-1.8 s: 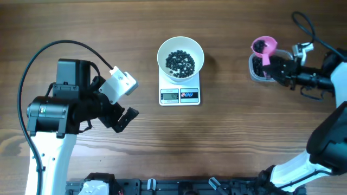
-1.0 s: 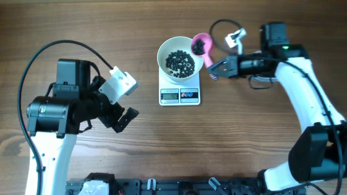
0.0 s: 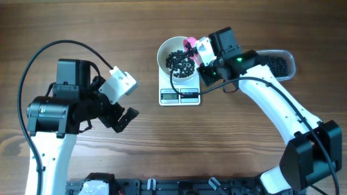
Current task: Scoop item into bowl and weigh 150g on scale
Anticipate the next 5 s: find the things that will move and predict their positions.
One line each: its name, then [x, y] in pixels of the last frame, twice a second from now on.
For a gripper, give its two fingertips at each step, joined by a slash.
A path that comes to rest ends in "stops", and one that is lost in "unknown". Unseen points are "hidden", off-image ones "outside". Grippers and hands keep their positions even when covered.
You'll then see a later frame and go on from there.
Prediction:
robot's right gripper: [203, 70]/[203, 70] [204, 67]/[205, 67] [202, 64]/[202, 64] [209, 64]/[209, 64] [269, 71]/[270, 71] [286, 72]/[287, 72] [284, 79]/[285, 79] [291, 81]/[292, 81] [286, 84]/[287, 83] [274, 85]/[275, 85] [264, 86]/[265, 86]

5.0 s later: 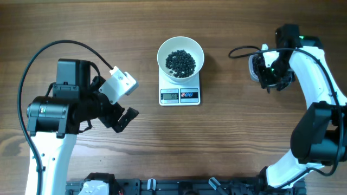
pink measuring scoop: hidden hidden hidden [272, 63] [258, 53] [239, 50] [216, 54] [193, 58] [188, 53] [191, 44] hidden
robot's right gripper: [264, 86]/[265, 86] [268, 82]/[269, 82] [277, 80]/[278, 80] [273, 80]/[273, 81] [266, 70]/[266, 70] [226, 70]/[226, 70] [201, 74]/[202, 73] [200, 75]/[200, 74] [201, 67]/[202, 66] [205, 61]/[206, 60] [270, 64]/[271, 64]

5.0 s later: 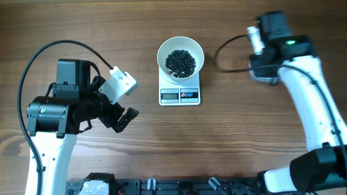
pink measuring scoop: hidden hidden hidden hidden [266, 66] [264, 68] [263, 69] [267, 69] [272, 67] [263, 60] [232, 55]
robot's right gripper: [270, 64]/[271, 64] [285, 74]/[286, 73] [283, 81]/[284, 80] [282, 86]/[283, 85] [268, 83]/[269, 83] [261, 87]/[262, 87] [257, 89]/[258, 89] [263, 87]/[264, 87] [268, 85]/[269, 85] [261, 78]/[262, 79] [228, 73]/[229, 73]

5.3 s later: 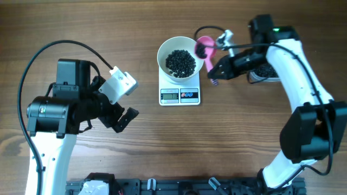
pink measuring scoop: [206, 53] [192, 62] [193, 57] [190, 54] [186, 42] [206, 46] [244, 51] [274, 53] [274, 59] [271, 67] [270, 69]
robot's right gripper: [207, 76]/[208, 76] [199, 82]/[200, 82] [204, 76]/[204, 76] [202, 71]/[203, 71] [201, 62]/[201, 61] [204, 69]/[205, 68] [247, 72]/[248, 71] [273, 78]/[274, 78] [270, 77]/[271, 77] [266, 85]/[269, 86] [264, 82]/[272, 83]

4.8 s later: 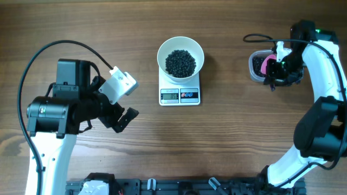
robot's right gripper: [265, 83]/[271, 84] [264, 81]/[276, 84] [261, 69]/[285, 82] [260, 62]/[276, 88] [234, 93]/[241, 120] [253, 92]/[255, 116] [252, 91]/[253, 108] [261, 88]/[261, 103] [265, 85]/[263, 99] [266, 84]/[265, 97] [268, 82]/[266, 92]

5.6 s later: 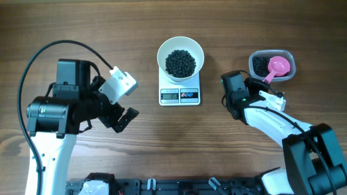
pink measuring scoop: [277, 69] [273, 71] [270, 69] [269, 62] [262, 64] [277, 64] [282, 63] [284, 62] hidden hidden hidden
robot's right gripper: [268, 86]/[268, 86] [264, 83]/[264, 83] [272, 86]/[272, 86] [278, 77]/[278, 77] [283, 76]/[283, 77] [293, 76]/[293, 76] [307, 76]/[308, 77] [294, 64]/[294, 64] [282, 64]/[282, 64] [283, 62]/[284, 62] [266, 67]/[267, 67]

